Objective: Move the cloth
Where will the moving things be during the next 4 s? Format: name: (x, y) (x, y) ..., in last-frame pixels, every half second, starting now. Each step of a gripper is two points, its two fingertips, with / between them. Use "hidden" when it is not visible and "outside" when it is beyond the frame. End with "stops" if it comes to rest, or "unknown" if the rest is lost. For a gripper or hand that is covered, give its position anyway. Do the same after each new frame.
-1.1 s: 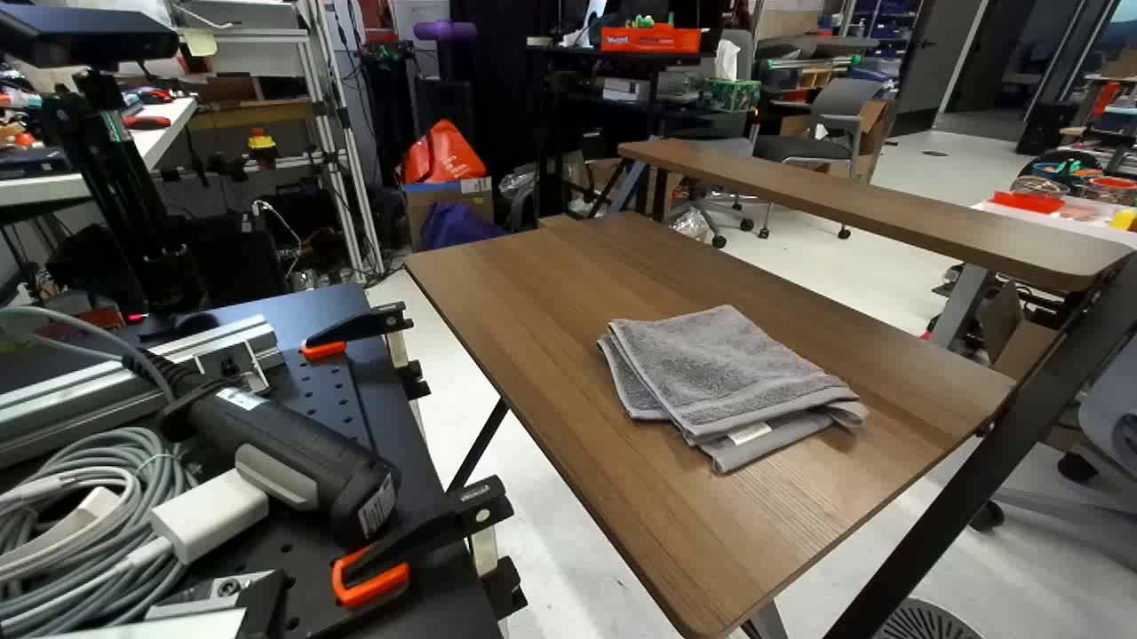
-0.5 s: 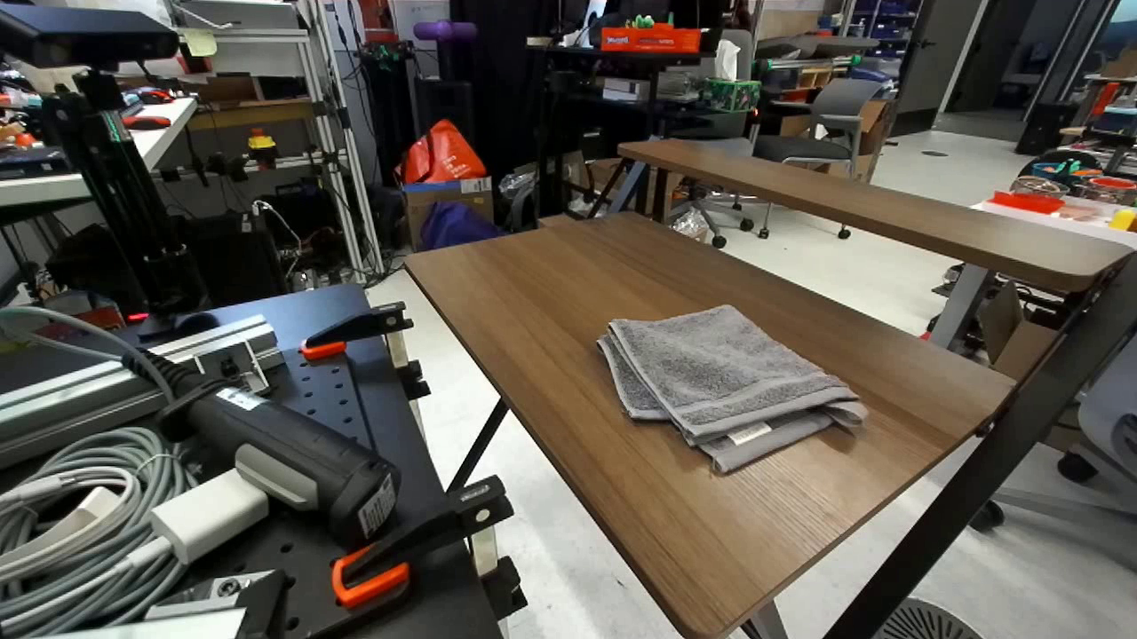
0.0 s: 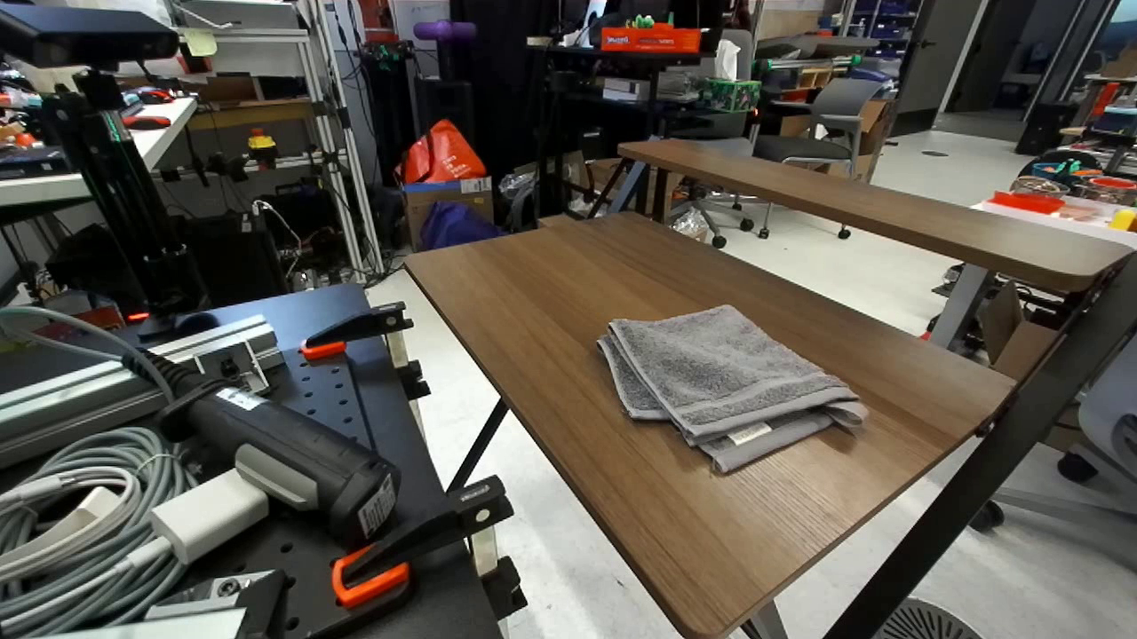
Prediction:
folded gray cloth: (728, 383) (728, 383) (728, 383) (728, 383) (725, 382) (701, 372) (619, 326) (542, 285) (538, 279)
gripper: outside (601, 111)/(549, 93) (688, 230)/(618, 192) (740, 336)/(669, 288) (754, 398)/(689, 346) (722, 399)/(660, 355) (636, 348)/(583, 322) (556, 308)/(512, 289) (573, 249)/(530, 235)

